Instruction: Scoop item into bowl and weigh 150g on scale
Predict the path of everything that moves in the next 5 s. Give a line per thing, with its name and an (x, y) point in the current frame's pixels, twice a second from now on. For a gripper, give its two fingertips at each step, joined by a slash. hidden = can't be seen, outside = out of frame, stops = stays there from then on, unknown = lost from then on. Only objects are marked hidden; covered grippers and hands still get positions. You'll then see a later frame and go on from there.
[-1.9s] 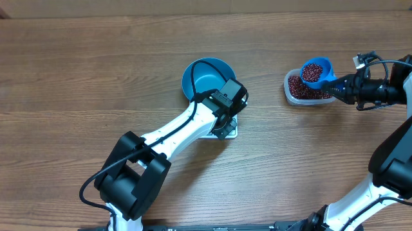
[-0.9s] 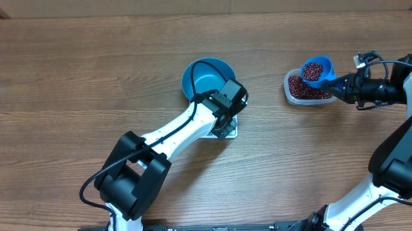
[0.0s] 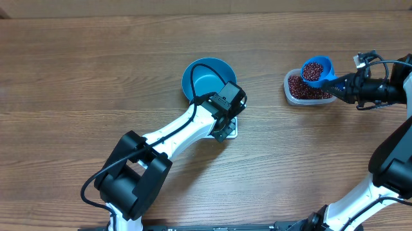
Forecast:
robot's left gripper: (217, 125)/(217, 126) (218, 125)/(218, 125) (218, 125)/(218, 125) (218, 125)/(218, 125) (218, 125)/(218, 125) (218, 125)/(218, 125) (220, 118)/(220, 118) (219, 119)/(219, 119) (222, 111)/(222, 111) (199, 97)/(199, 97) (193, 127)/(193, 127)

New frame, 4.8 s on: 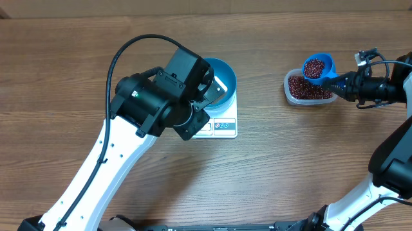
blue measuring scoop: (321, 69) (321, 71) (321, 71) (321, 71) (321, 70) (321, 70) (321, 70) (321, 69) (322, 66) (313, 63) (289, 60)
robot's left gripper: (194, 116)/(194, 116) (186, 125)/(199, 139) (185, 112)/(209, 138) (172, 115)/(197, 140) (176, 116)/(201, 141) stops
robot's right gripper: (324, 85)/(324, 85) (323, 86)/(323, 86) (323, 86)/(323, 86) (323, 86)/(323, 86) (323, 86)/(323, 86) (323, 86)/(324, 86) (324, 86)/(324, 86) (324, 85)/(324, 85) (325, 83)/(325, 83) (322, 80)/(322, 80) (294, 71)/(294, 71)

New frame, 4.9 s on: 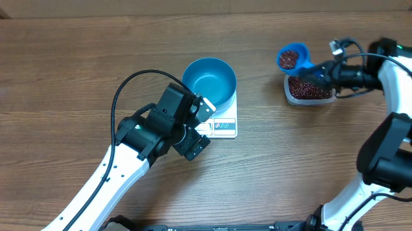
blue measuring scoop: (295, 60) (265, 60) (241, 64) (230, 75) (225, 78) (222, 79) (222, 86) (221, 90) (220, 87) (220, 85) (222, 81)
robot's right gripper: (300, 75)/(300, 75) (272, 68)/(272, 68) (246, 82)/(246, 82) (238, 90)/(238, 90) (233, 92)/(233, 92) (233, 93)/(233, 93) (227, 97)/(227, 97) (230, 94)/(230, 94) (229, 90)/(229, 90) (231, 89)/(231, 89) (226, 83)/(226, 83)

